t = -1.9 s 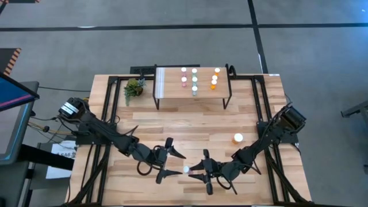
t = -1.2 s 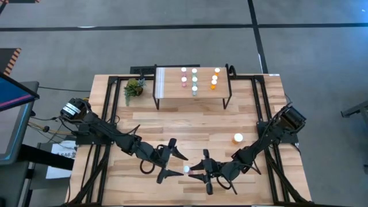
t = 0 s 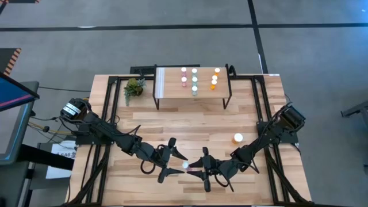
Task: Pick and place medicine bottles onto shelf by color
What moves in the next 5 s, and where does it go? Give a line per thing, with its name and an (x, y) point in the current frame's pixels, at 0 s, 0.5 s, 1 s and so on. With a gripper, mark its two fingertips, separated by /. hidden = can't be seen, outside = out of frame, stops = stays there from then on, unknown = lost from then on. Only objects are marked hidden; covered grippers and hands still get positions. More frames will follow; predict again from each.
small pink bottle: (187, 167) (187, 167) (187, 166) (186, 165) (186, 165) (186, 165) (186, 166) (186, 165) (187, 154) (186, 112) (183, 91)
robot's left gripper: (188, 161)/(185, 173) (188, 162)/(185, 172) (188, 161)/(185, 171) (188, 161)/(185, 171) (187, 162)/(186, 169) (187, 163)/(186, 168) (187, 163)/(186, 168) (187, 164)/(185, 169) (188, 151)/(188, 156) (188, 107)/(190, 111) (183, 85)/(185, 89)
robot's right gripper: (187, 172)/(187, 167) (187, 172)/(187, 167) (186, 170)/(187, 164) (186, 169)/(186, 163) (186, 169)/(186, 163) (186, 169)/(186, 164) (186, 170)/(187, 163) (188, 172)/(189, 162) (198, 168)/(200, 158) (202, 156)/(206, 146) (200, 148)/(204, 139)

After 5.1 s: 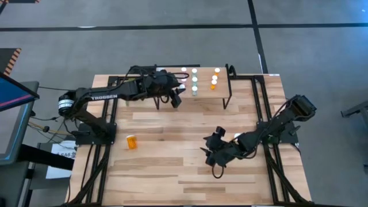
robot's left gripper: (182, 85)/(184, 89) (185, 85)/(187, 89) (184, 86)/(186, 89) (184, 86)/(187, 90) (183, 86)/(187, 92) (179, 85)/(184, 94) (171, 90)/(175, 100) (152, 115)/(156, 124) (153, 127)/(157, 135) (144, 129)/(149, 137) (130, 133)/(137, 137)

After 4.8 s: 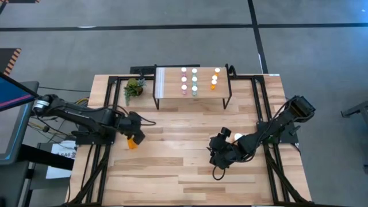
large orange bottle: (132, 142) (132, 142) (134, 142) (137, 142) (140, 142) hidden (165, 85) (171, 71) (169, 71) stops
robot's left gripper: (137, 130)/(143, 136) (128, 134)/(136, 136) (126, 136)/(135, 138) (133, 140)/(142, 143) (139, 139)/(144, 141) (158, 126)/(162, 130) (165, 79)/(171, 84) (170, 65)/(176, 69) (165, 66)/(171, 68) stops

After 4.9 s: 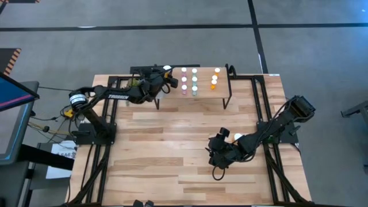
robot's left gripper: (165, 67)/(171, 70) (165, 67)/(172, 70) (167, 69)/(174, 72) (166, 69)/(173, 71) (166, 70)/(173, 73) (166, 71)/(174, 74) (164, 70)/(174, 74) (162, 66)/(173, 71) (165, 69)/(176, 76) (177, 90)/(185, 102) (192, 105)/(195, 119)
robot's right gripper: (205, 148)/(209, 139) (205, 148)/(209, 139) (205, 148)/(209, 139) (205, 148)/(209, 139) (205, 148)/(209, 139) (205, 148)/(209, 139) (205, 148)/(209, 139) (205, 148)/(209, 139) (205, 147)/(209, 138) (220, 142)/(225, 133) (229, 145)/(234, 137)

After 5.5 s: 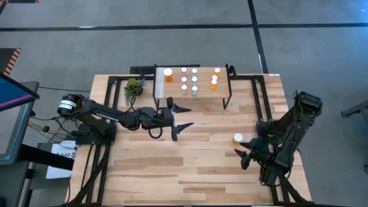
large orange bottle: (237, 139) (237, 139) (237, 139) (237, 139) (237, 139) (236, 139) (234, 140) (223, 138) (216, 136) (211, 135) (205, 138)
robot's left gripper: (192, 111)/(194, 123) (185, 106)/(187, 116) (184, 106)/(186, 116) (179, 103)/(182, 114) (180, 104)/(182, 114) (180, 104)/(182, 114) (181, 110)/(182, 120) (190, 117)/(191, 127) (202, 125)/(202, 138) (206, 127)/(205, 141) (206, 132)/(203, 146)
robot's right gripper: (234, 149)/(239, 142) (238, 147)/(244, 141) (240, 146)/(247, 141) (238, 146)/(244, 141) (234, 141)/(240, 136) (232, 140)/(237, 135) (229, 141)/(234, 136) (217, 140)/(221, 134) (211, 137)/(215, 130) (206, 138)/(210, 131) (199, 143)/(201, 135)

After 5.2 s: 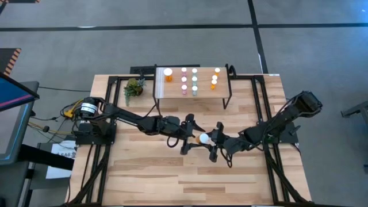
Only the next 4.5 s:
large orange bottle: (202, 139) (201, 138) (201, 137) (201, 137) (185, 104) (171, 92) (167, 88) stops
robot's left gripper: (205, 132)/(203, 145) (205, 134)/(204, 142) (205, 134)/(204, 142) (204, 132)/(203, 139) (187, 99)/(191, 107) (170, 86)/(176, 91) (164, 82)/(170, 86) (163, 82)/(169, 85) (163, 81)/(169, 84) (163, 79)/(170, 82)
robot's right gripper: (199, 143)/(201, 135) (199, 143)/(201, 135) (199, 143)/(201, 135) (200, 145)/(203, 135) (209, 145)/(211, 136) (210, 145)/(213, 135) stops

